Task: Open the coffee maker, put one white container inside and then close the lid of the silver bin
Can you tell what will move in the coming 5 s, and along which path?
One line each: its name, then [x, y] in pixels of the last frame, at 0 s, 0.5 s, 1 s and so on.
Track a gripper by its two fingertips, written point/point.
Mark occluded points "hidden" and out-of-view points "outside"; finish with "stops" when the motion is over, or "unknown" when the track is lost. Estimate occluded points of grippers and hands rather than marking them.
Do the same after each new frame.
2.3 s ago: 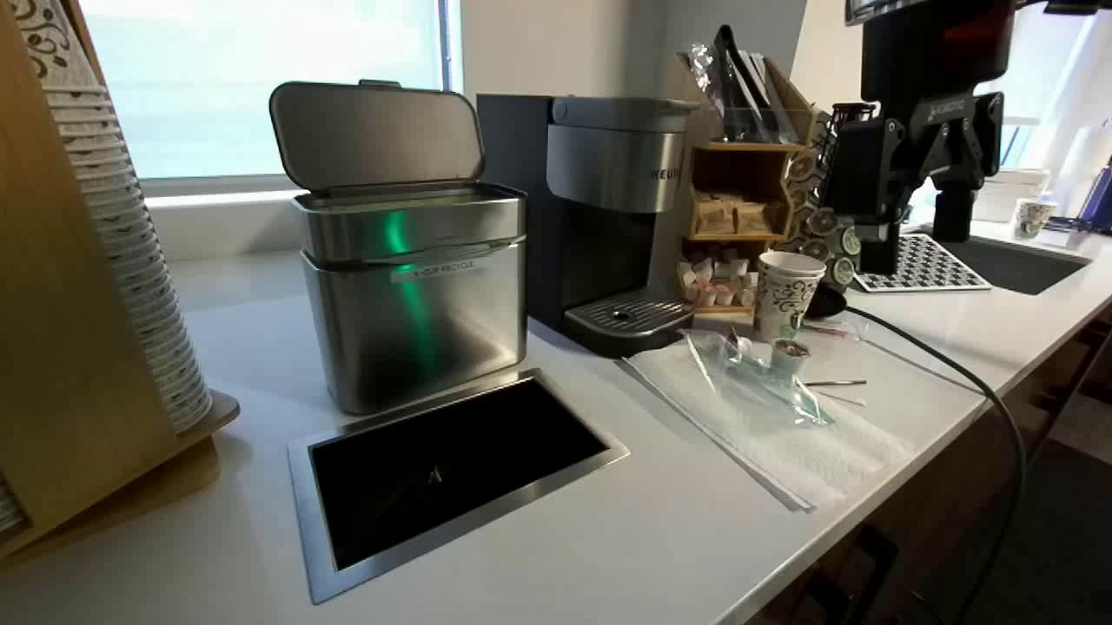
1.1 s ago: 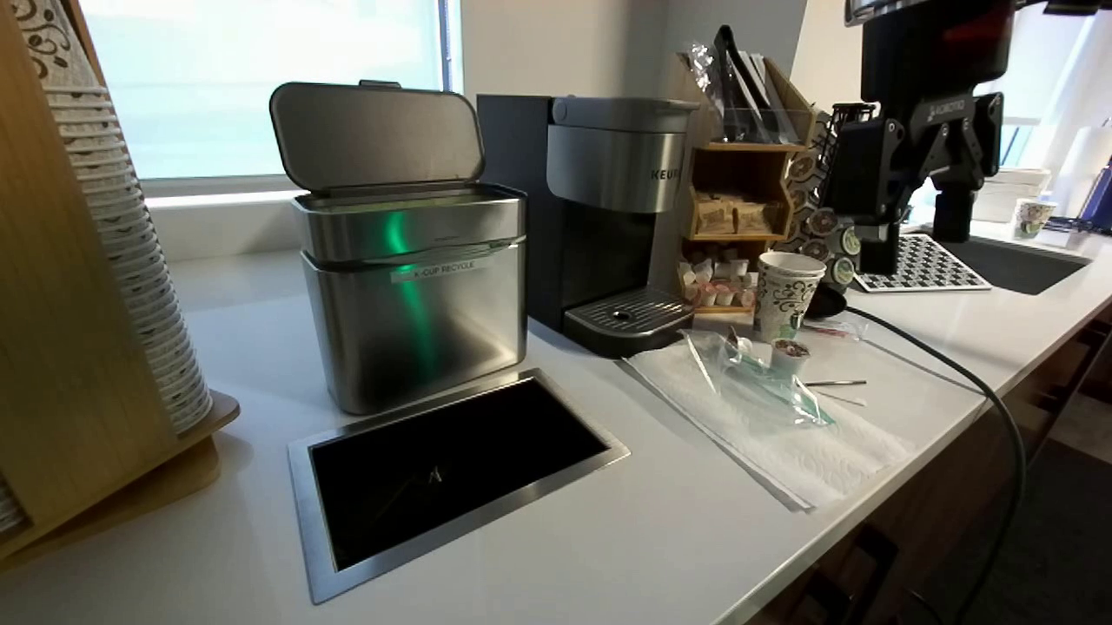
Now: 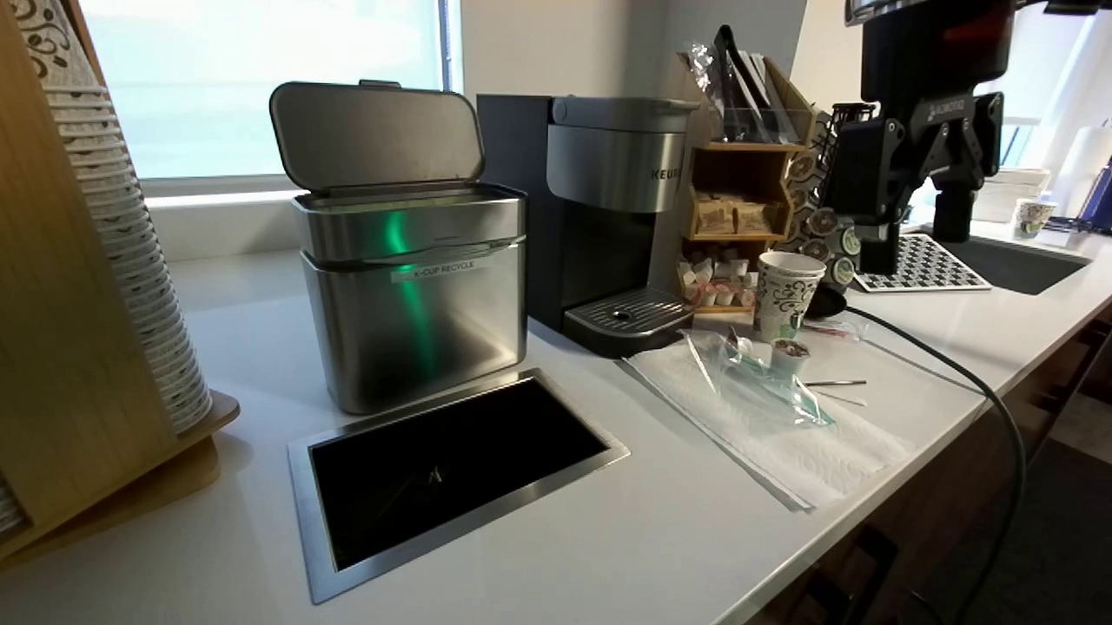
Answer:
gripper: [946, 240]/[880, 271] [946, 240]/[880, 271] [860, 189]/[780, 199] [833, 161]/[751, 162] [770, 161]/[686, 129] [734, 170]/[658, 112] [714, 129]/[651, 60] [698, 99]/[662, 11] [703, 115]/[678, 28] [717, 113]/[696, 33] [695, 109]/[675, 33]

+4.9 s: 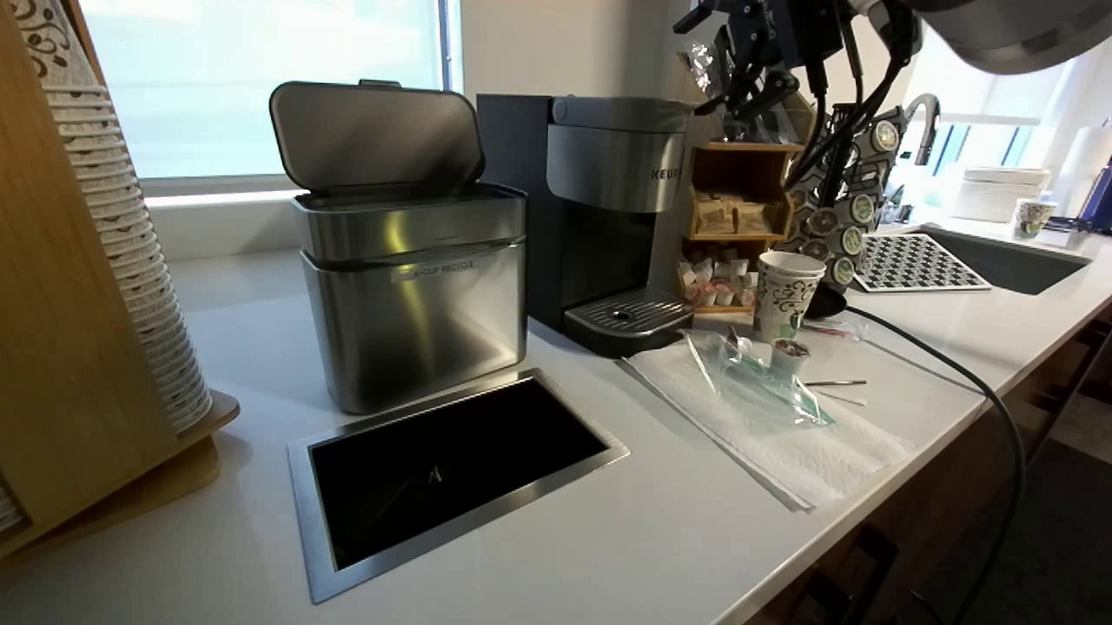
coffee maker lid with silver handle: [622, 113] [621, 109] [620, 106] [599, 70] stops
gripper: [697, 110]/[677, 34] [684, 113]/[663, 39] [682, 101]/[659, 24] outside [752, 9]/outside [783, 35]/outside [796, 6]/outside [849, 126]/[769, 110] [908, 195]/[818, 196] [908, 219]/[821, 223] [883, 285]/[803, 284]

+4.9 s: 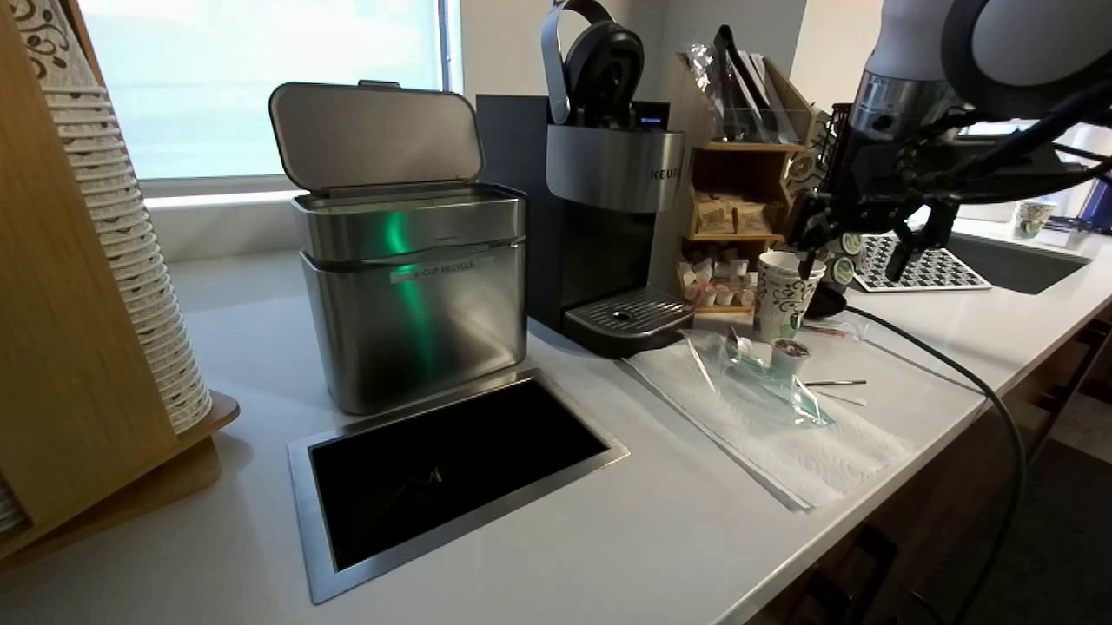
gripper: [887, 277]/[806, 277] [868, 319]/[790, 317] [852, 315]/[778, 311] [828, 339]/[756, 338] [817, 353]/[748, 352] [813, 363]/[743, 361] [818, 366]/[749, 359] [826, 362]/[755, 353] [827, 357]/[762, 347] [818, 351]/[767, 343] [811, 351]/[771, 344]

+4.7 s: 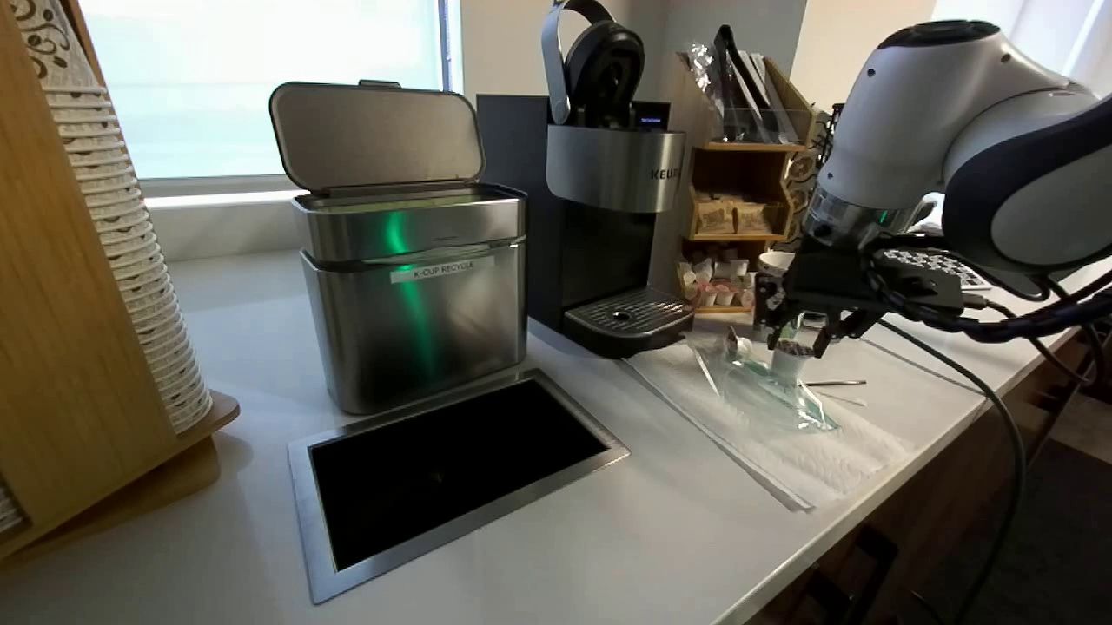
white coffee pod: [787, 359] [795, 351] [865, 286] [867, 214] [871, 133] [888, 23] hidden hidden hidden [713, 31] [701, 31]
gripper: [812, 351]/[771, 345] [814, 344]/[773, 338] [889, 266]/[843, 270] [924, 220]/[876, 227] [898, 106]/[848, 111] outside outside outside outside [734, 14]/[699, 13] [734, 8]/[699, 7]

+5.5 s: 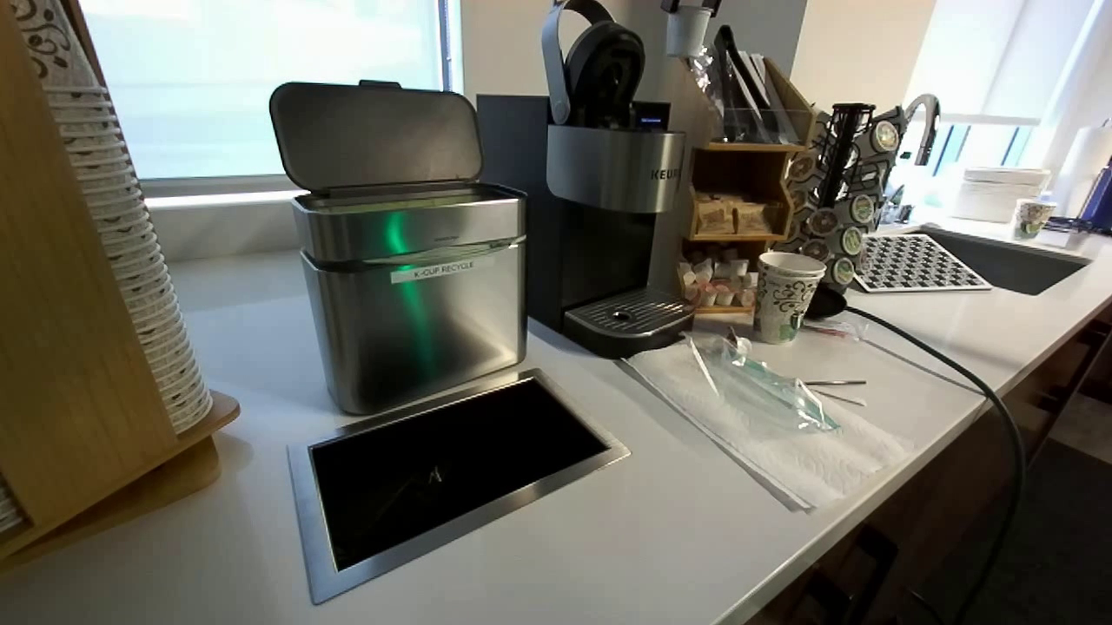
white coffee pod: [688, 31] [665, 59] [641, 86] [624, 108] [634, 112] [643, 122] [641, 128] stops
gripper: [707, 14]/[672, 11] [683, 52]/[649, 52] [641, 82]/[608, 83] [642, 86]/[608, 87] [654, 87]/[619, 88] [663, 104]/[626, 106] [679, 89]/[616, 91] [677, 89]/[621, 105] [592, 52]/[532, 69] [565, 35]/[500, 50] [512, 21]/[445, 29]

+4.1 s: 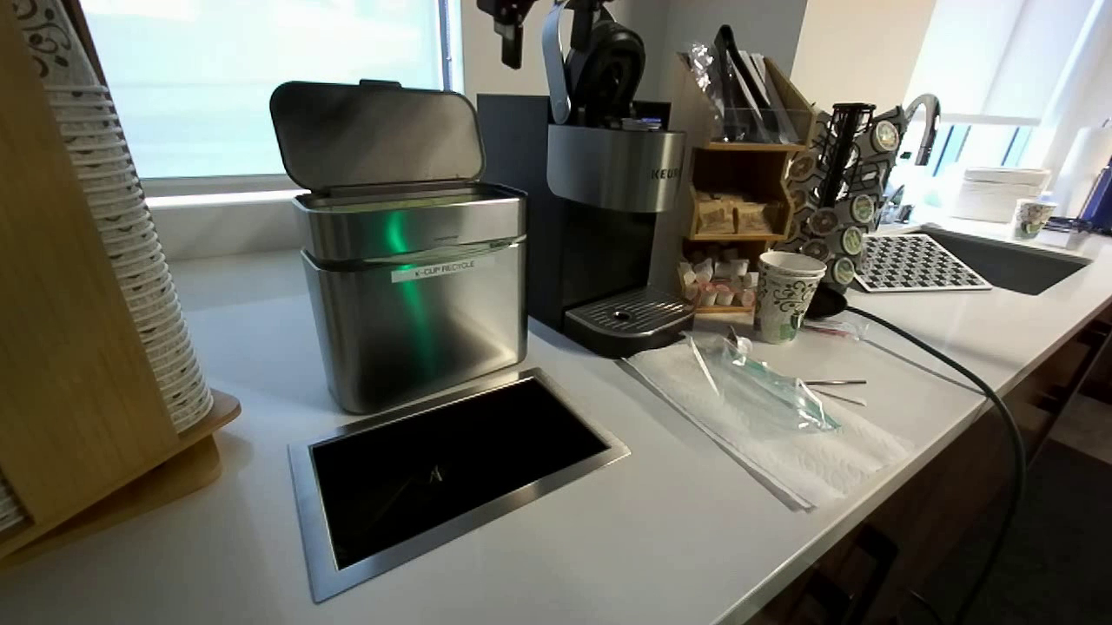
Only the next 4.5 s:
silver bin lid: [377, 135] [377, 135] [377, 135] [377, 135] [377, 135] [377, 135] [377, 135] [381, 143] [394, 167] [406, 190]
gripper: [578, 46]/[516, 62] [565, 35]/[500, 50] [502, 23]/[435, 31] [460, 31]/[393, 39] [428, 18]/[356, 8] [427, 48]/[356, 29] [438, 66]/[367, 44] [454, 89]/[383, 67] [455, 118]/[379, 97] [422, 112]/[341, 84]

